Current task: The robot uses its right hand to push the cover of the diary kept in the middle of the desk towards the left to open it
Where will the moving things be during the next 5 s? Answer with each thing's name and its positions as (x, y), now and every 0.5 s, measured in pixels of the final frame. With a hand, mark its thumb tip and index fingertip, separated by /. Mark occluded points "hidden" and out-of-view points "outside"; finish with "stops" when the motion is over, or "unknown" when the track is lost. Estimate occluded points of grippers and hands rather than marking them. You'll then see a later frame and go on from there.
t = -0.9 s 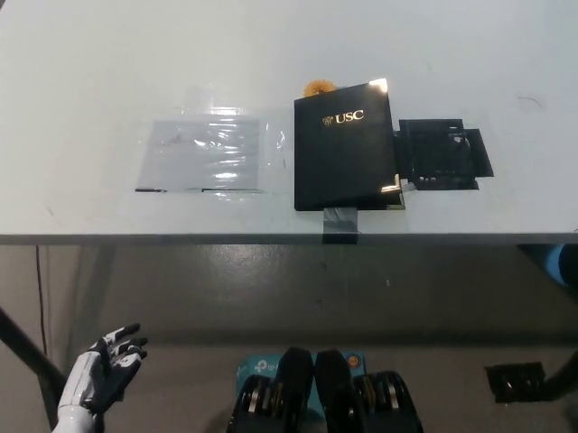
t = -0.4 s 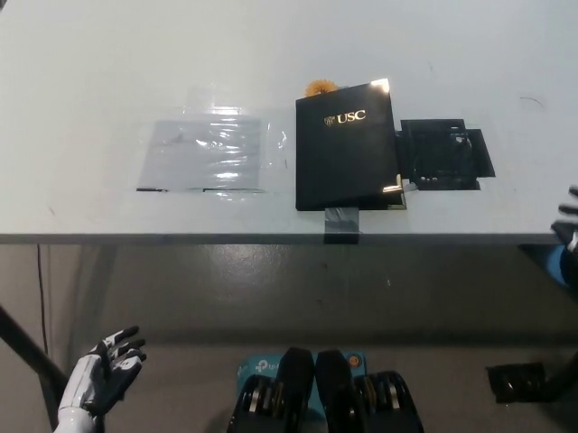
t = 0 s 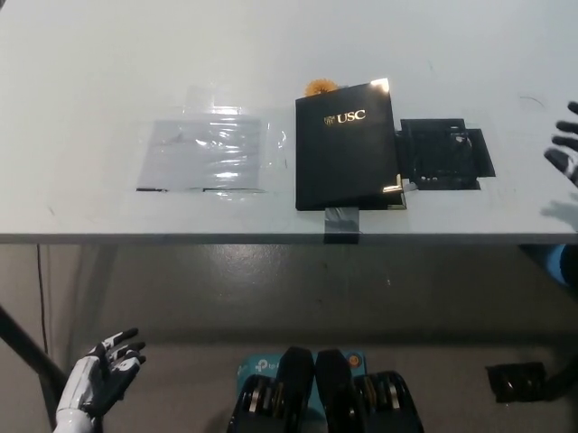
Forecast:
black USC diary: (348, 148) (348, 148) (348, 148) (348, 148) (348, 148) (341, 147) (337, 142) (321, 143) (292, 148) (292, 156) (295, 148)
left hand: (144, 358)/(136, 331) (143, 359)/(136, 333) (144, 358)/(136, 331) (145, 359)/(133, 329) (148, 359)/(134, 328) (155, 358)/(141, 327) (159, 356)/(146, 326) (163, 354)/(153, 325) (172, 339)/(166, 311) (187, 347)/(185, 318) (182, 350)/(175, 319)
right hand: (546, 153)/(570, 106) (520, 103)/(564, 92) (453, 138)/(481, 155) (417, 141)/(453, 153) (369, 141)/(406, 149) (353, 147)/(392, 155) (298, 137)/(346, 135) (247, 133)/(299, 93) (234, 200)/(270, 134) (222, 217)/(233, 159) (236, 188)/(269, 114)

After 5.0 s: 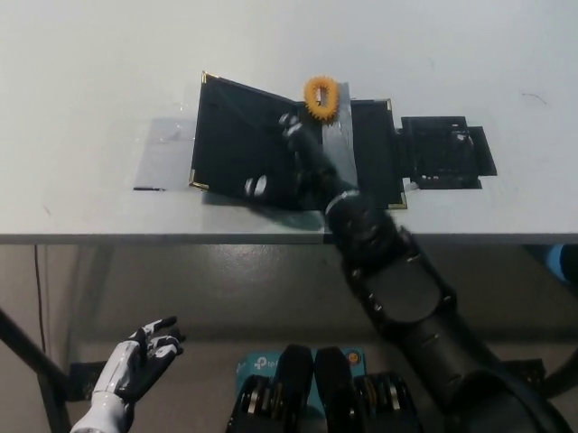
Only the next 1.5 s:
left hand: (182, 350)/(175, 319) (176, 351)/(170, 322) (168, 353)/(159, 323) (159, 354)/(148, 322)
right hand: (236, 188)/(269, 114) (331, 146)/(377, 80) (388, 121)/(443, 60) outside

